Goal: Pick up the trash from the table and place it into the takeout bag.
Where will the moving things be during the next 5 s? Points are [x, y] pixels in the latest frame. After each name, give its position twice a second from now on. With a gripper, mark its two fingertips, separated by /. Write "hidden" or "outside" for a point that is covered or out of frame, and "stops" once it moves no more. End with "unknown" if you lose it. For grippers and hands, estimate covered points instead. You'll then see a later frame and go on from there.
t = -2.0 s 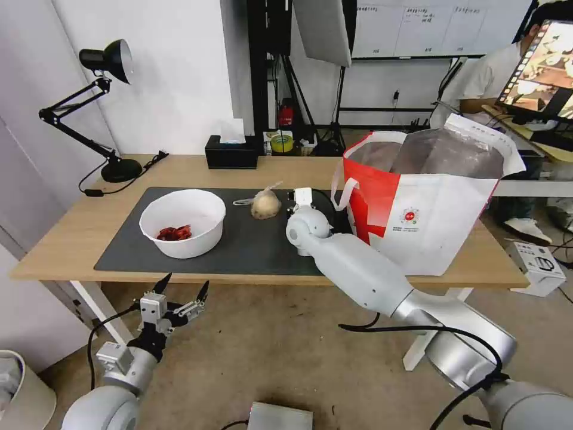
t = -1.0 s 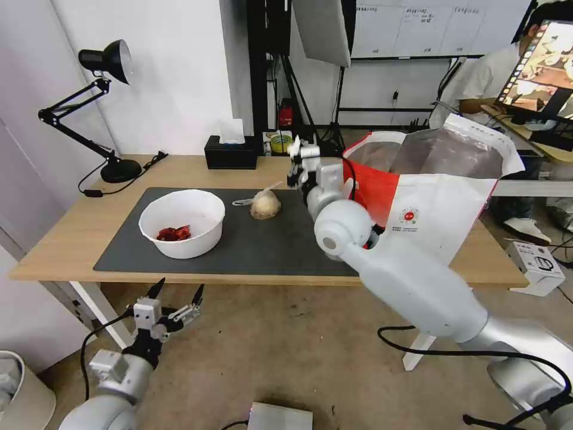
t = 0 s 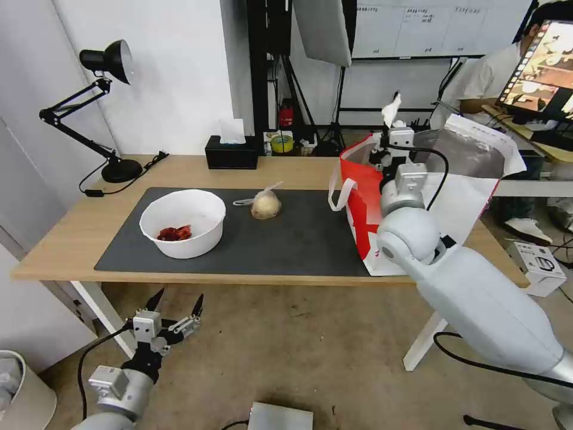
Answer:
crumpled white tissue: [390, 111] [412, 123] hidden hidden hidden hidden hidden hidden hidden hidden hidden
robot's left gripper: [161, 291]/[202, 296] [167, 293]/[208, 298] [169, 291]/[210, 297] [169, 290]/[211, 296] [169, 290]/[211, 296] [166, 287]/[208, 293] [176, 281]/[216, 288] [175, 284]/[215, 291] [177, 282]/[216, 289] stops
robot's right gripper: [386, 121]/[385, 121] [405, 133]/[405, 133] [421, 136]/[414, 135] [440, 135]/[407, 132] [411, 129]/[367, 128] [335, 152]/[297, 164] [350, 225]/[314, 241] [365, 263]/[329, 276] [374, 274]/[337, 286] [373, 273]/[336, 284] [348, 244]/[314, 255]

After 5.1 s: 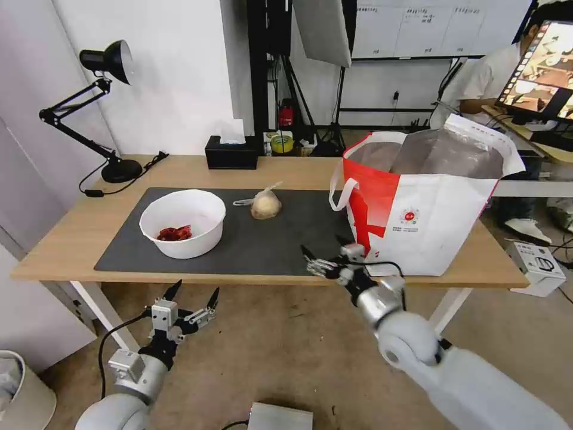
small knotted plastic bag of food: [265, 204] [265, 204] [265, 204] [265, 204] [265, 204] [265, 204] [263, 203] [264, 202] [273, 198] [288, 175] [364, 123]
robot's right gripper: [341, 239]/[308, 250] [304, 208]/[272, 218] [291, 200]/[260, 204] [282, 186]/[252, 189] [275, 193]/[247, 198] [274, 198]/[246, 204] [275, 203]/[247, 209] [271, 202]/[257, 205] [274, 201]/[273, 201] [294, 171]/[292, 172] [364, 123]/[362, 124]

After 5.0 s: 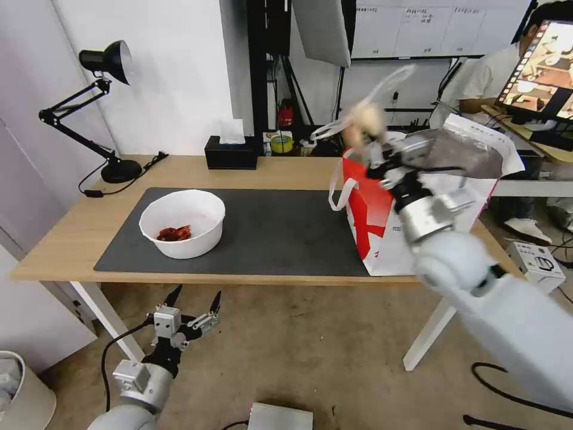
small knotted plastic bag of food: [364, 123] [426, 137] [432, 141] hidden hidden hidden hidden hidden hidden hidden hidden
robot's left gripper: [180, 287]/[220, 293] [189, 285]/[229, 292] [188, 284]/[228, 291] [189, 283]/[228, 290] [188, 283]/[228, 290] [185, 281]/[225, 287] [182, 279]/[222, 286] [181, 279]/[222, 285] [181, 279]/[222, 285] [161, 263]/[203, 266] [129, 213]/[173, 214]
robot's right gripper: [364, 123]/[362, 124] [425, 132]/[423, 132] [432, 140]/[427, 140] [445, 144]/[416, 142] [445, 144]/[403, 142] [389, 153]/[351, 165] [369, 220]/[333, 236] [373, 262]/[337, 277] [376, 275]/[340, 288] stops

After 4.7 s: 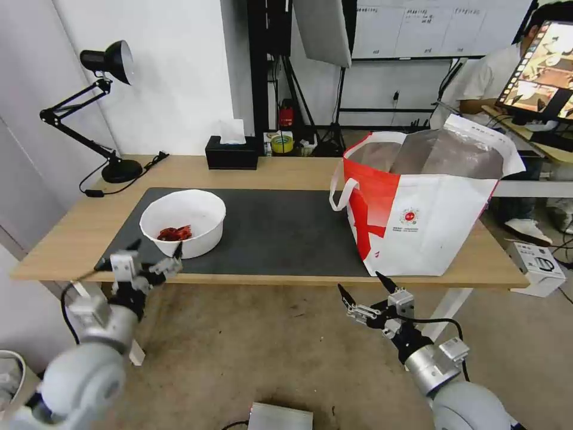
white plastic bowl with red food scraps: [183, 223] [183, 223] [183, 223] [183, 223] [183, 223] [183, 223] [184, 224] [190, 228] [209, 205] [237, 164] [286, 118]
robot's left gripper: [140, 244]/[183, 244] [133, 203]/[174, 202] [118, 212]/[157, 206] [119, 227]/[157, 220] [129, 232]/[165, 223] [134, 233]/[165, 224] [149, 232]/[162, 228] [159, 230]/[159, 230] [170, 203]/[170, 203] [199, 157]/[199, 157] [249, 106]/[249, 106]

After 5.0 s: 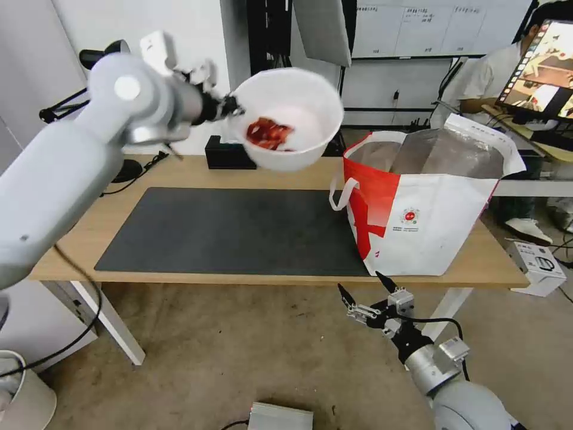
white plastic bowl with red food scraps: [286, 118] [364, 105] [389, 114] [402, 115] [398, 128] [406, 149] [401, 175] [390, 199] stops
robot's left gripper: [249, 106]/[249, 106] [313, 92]/[313, 92] [342, 100]/[342, 100] [358, 98]/[358, 98] [353, 108]/[353, 108] [372, 124]/[372, 124] [369, 150]/[369, 150] [364, 144]/[382, 150] [311, 108]/[351, 118] [216, 154]/[255, 162] [161, 205]/[201, 210]

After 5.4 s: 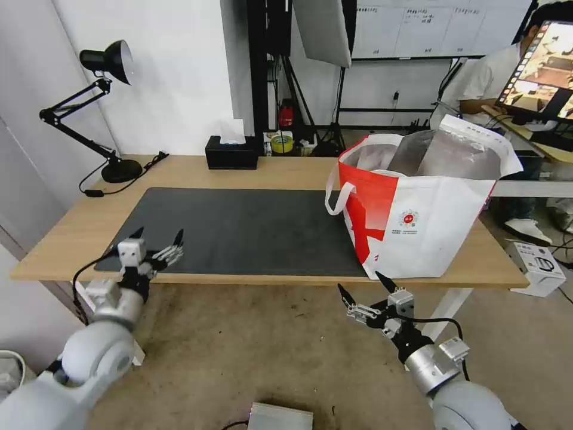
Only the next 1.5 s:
robot's left gripper: [142, 228]/[184, 229] [128, 264]/[170, 262] [129, 271]/[171, 269] [129, 271]/[171, 268]

